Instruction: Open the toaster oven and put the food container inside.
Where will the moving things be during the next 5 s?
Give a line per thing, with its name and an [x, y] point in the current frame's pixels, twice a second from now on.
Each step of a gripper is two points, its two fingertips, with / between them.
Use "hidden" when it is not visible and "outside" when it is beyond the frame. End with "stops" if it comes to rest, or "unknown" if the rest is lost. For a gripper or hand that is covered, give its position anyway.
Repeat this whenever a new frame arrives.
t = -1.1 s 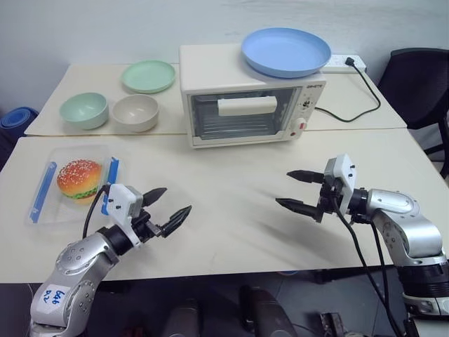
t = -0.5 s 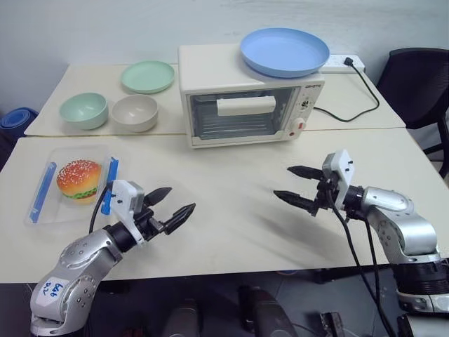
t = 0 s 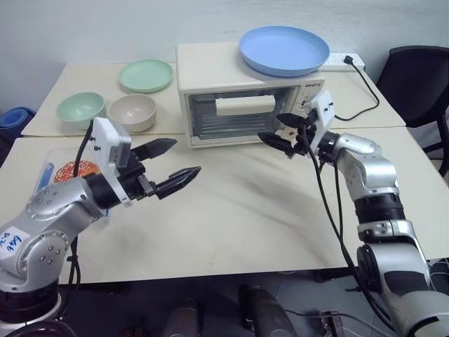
glass toaster oven door with white handle: [243, 115] [243, 123] [244, 132] [244, 136] [243, 149] [241, 167] stops
clear food container with blue clips and burger: [74, 187] [74, 187] [74, 187] [74, 187] [74, 187] [74, 187] [74, 187] [74, 187] [73, 187] [73, 189] [97, 188]
left gripper: [177, 141]/[201, 167] [171, 114]/[193, 137] [167, 86]/[188, 105] [199, 108]/[201, 116] [201, 144]/[201, 149] [186, 186]/[190, 190] [130, 204]/[151, 204] [54, 229]/[75, 209] [51, 229]/[56, 218] [64, 221]/[67, 217] [69, 212]/[70, 207]
right gripper: [276, 117]/[257, 134] [271, 122]/[253, 143] [269, 135]/[250, 158] [276, 143]/[258, 167] [291, 149]/[277, 178] [293, 151]/[285, 186] [265, 147]/[266, 183] [254, 150]/[256, 184] [257, 152]/[256, 186] [259, 156]/[255, 189] [263, 156]/[259, 188]

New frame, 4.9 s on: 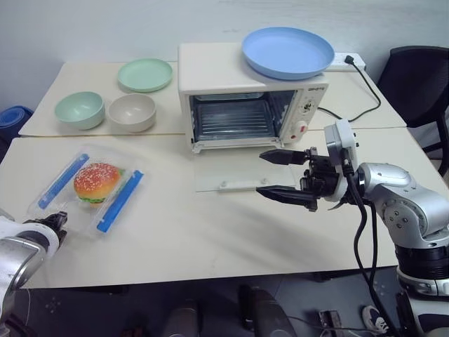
glass toaster oven door with white handle: [241, 167] [242, 167] [247, 166] [247, 166] [247, 166] [247, 166] [246, 166] [243, 166] [243, 162] [241, 142] [240, 122]
clear food container with blue clips and burger: [90, 191] [136, 175] [213, 156] [231, 156] [238, 153] [241, 146] [247, 126] [240, 112] stops
left gripper: [65, 217]/[67, 213] [98, 190]/[98, 183] [175, 158]/[176, 152] [199, 139]/[200, 134] [205, 130]/[205, 124] [215, 154]/[215, 154] [224, 146]/[223, 149] [208, 126]/[208, 133] [153, 131]/[160, 150] [144, 128]/[155, 151] [136, 125]/[149, 153]
right gripper: [259, 156]/[255, 189] [281, 157]/[274, 187] [298, 165]/[286, 192] [306, 163]/[291, 188] [298, 161]/[285, 182] [277, 162]/[272, 172] [264, 151]/[264, 154] [263, 141]/[263, 144] [284, 184]/[283, 187] [307, 162]/[303, 169] [330, 140]/[323, 150]

